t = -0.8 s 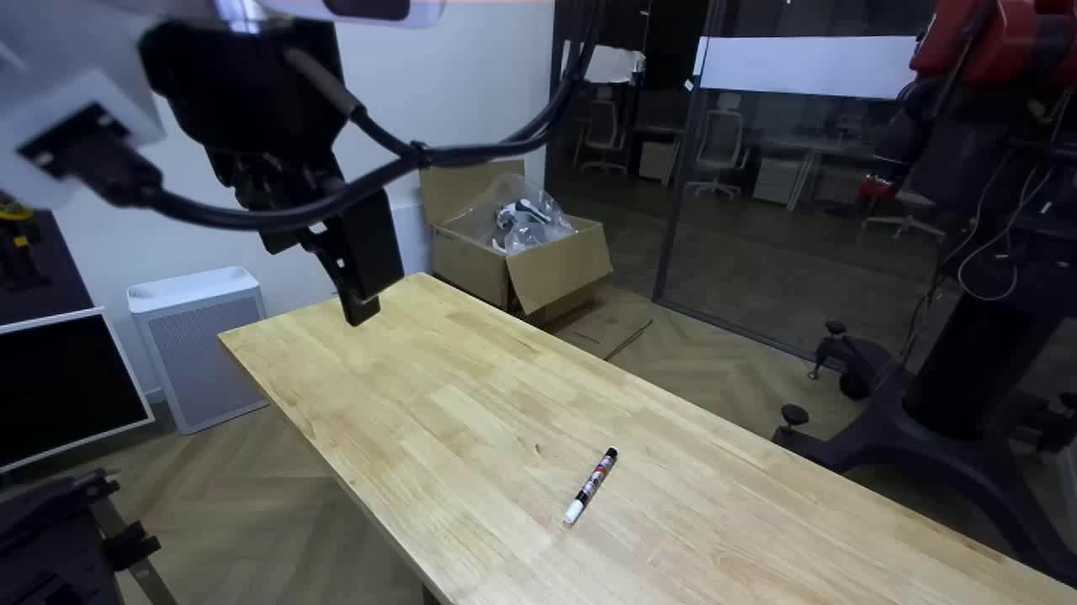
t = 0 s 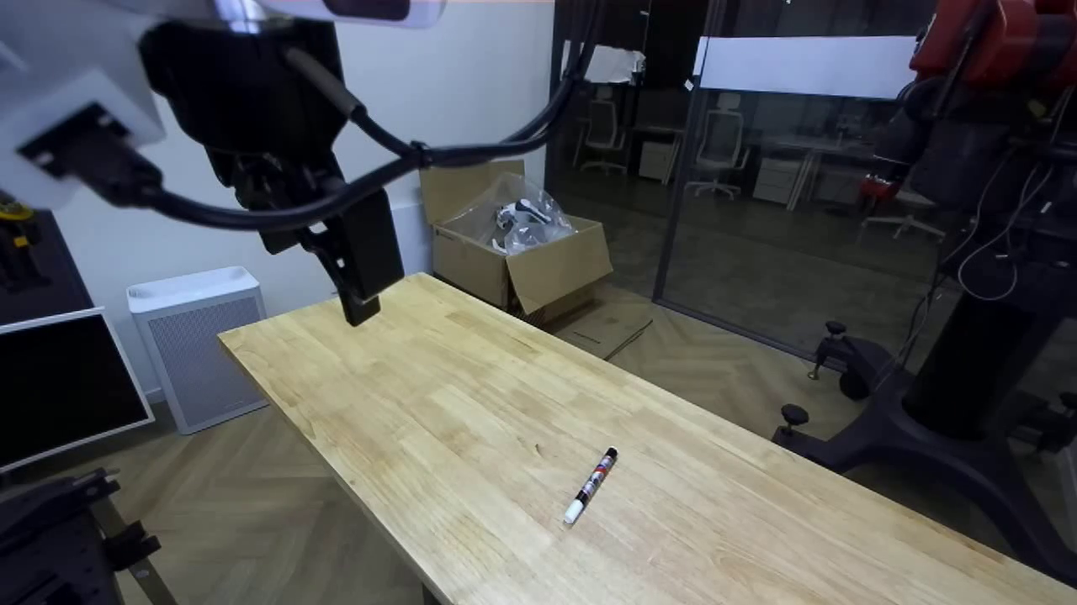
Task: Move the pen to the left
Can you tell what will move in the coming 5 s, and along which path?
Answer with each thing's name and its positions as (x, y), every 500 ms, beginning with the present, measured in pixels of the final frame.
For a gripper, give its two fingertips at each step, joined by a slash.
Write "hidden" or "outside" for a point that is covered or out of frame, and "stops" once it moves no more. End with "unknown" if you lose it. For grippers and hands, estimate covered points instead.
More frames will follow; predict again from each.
black marker pen with white cap: (591, 486) (591, 486) (591, 486) (591, 486) (591, 486) (591, 486) (591, 486) (591, 486) (597, 487) (583, 477) (541, 451)
gripper: (365, 311)/(290, 248) (381, 328)/(309, 265) (511, 419)/(438, 368) (547, 452)/(480, 417) (560, 454)/(494, 418) (615, 473)/(552, 438) (622, 518)/(562, 485) (627, 488)/(571, 465) (619, 477)/(593, 468) (613, 464)/(602, 460) (579, 435)/(570, 431)

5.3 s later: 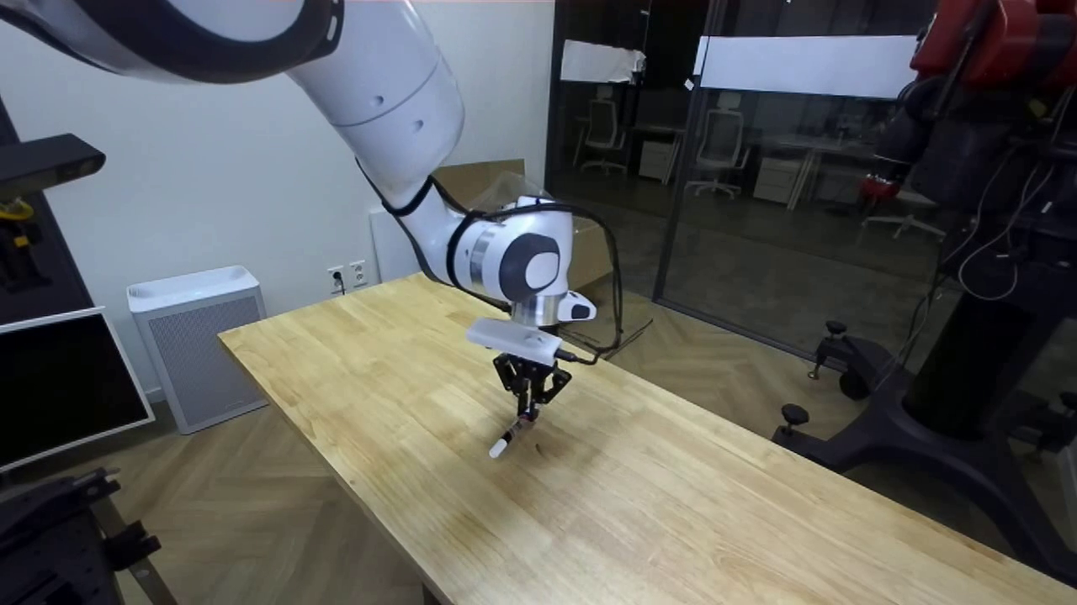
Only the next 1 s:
black marker pen with white cap: (513, 434) (487, 431) (501, 442)
gripper: (533, 418)/(525, 415) (510, 416)/(502, 412) (530, 417)/(503, 404)

